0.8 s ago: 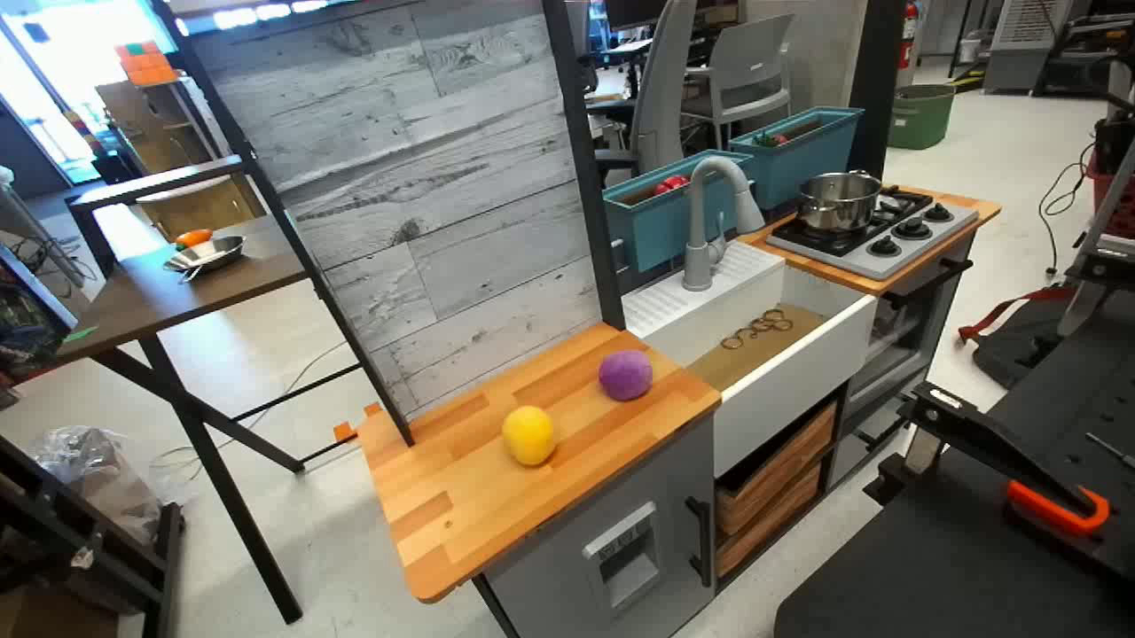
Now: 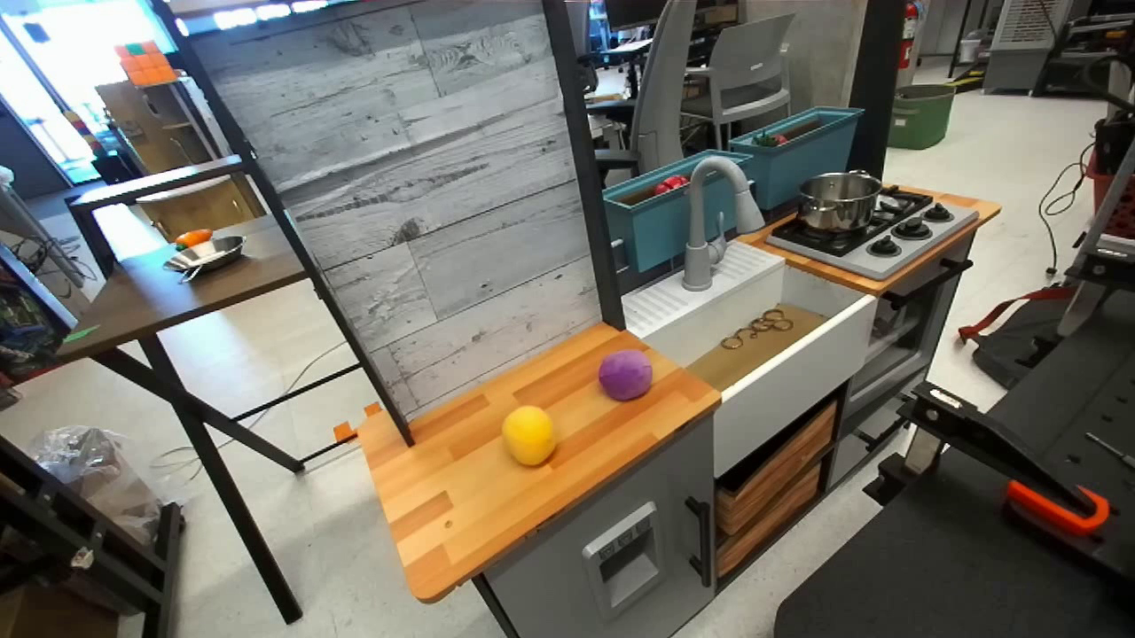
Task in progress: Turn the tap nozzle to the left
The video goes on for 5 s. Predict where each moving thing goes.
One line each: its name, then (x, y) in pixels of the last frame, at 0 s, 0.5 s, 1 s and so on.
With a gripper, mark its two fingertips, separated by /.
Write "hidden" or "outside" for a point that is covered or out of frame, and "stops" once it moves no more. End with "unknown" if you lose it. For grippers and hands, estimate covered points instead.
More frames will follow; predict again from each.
gripper: outside outside (1044, 13)/(934, 60) (904, 148)/(819, 188) (847, 186)/(772, 216) (802, 202)/(735, 224) (791, 191)/(728, 211) (795, 180)/(734, 203) (801, 182)/(743, 213) (787, 186)/(744, 214) (756, 208)/(743, 217)

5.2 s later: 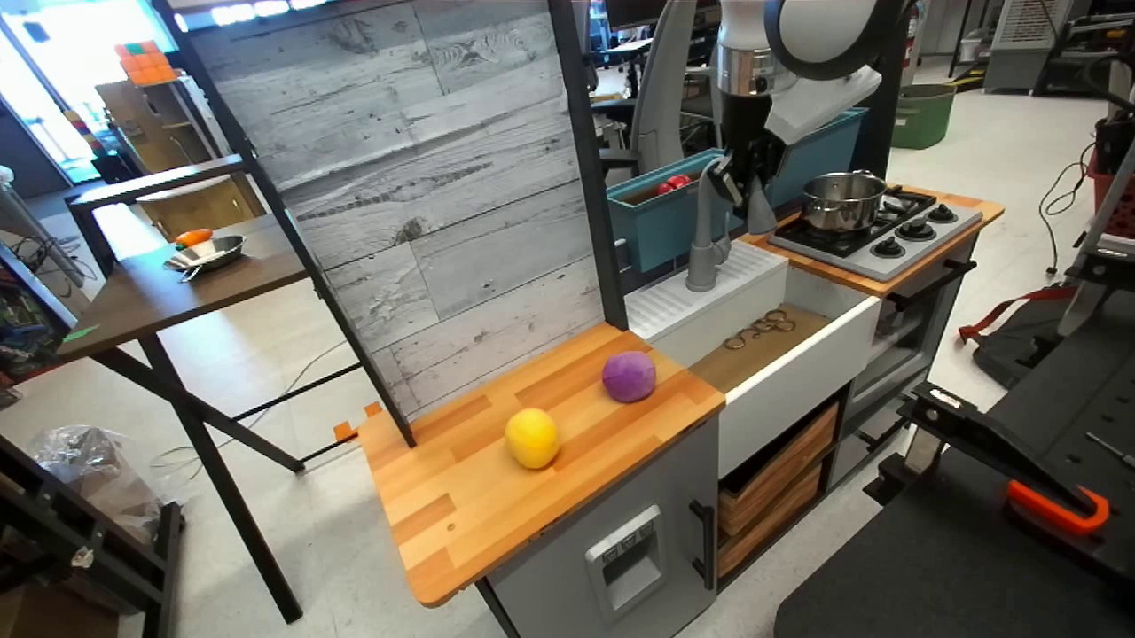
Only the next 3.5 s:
gray toy faucet: (722, 213) (720, 215) (715, 218) (707, 222) (701, 223) stops
gripper: (755, 209)/(744, 217) (755, 213)/(741, 221) (742, 218)/(726, 223) (726, 224)/(709, 226) (709, 226)/(692, 225) (695, 227)/(678, 223) (677, 247)/(633, 236) (583, 408)/(485, 406)

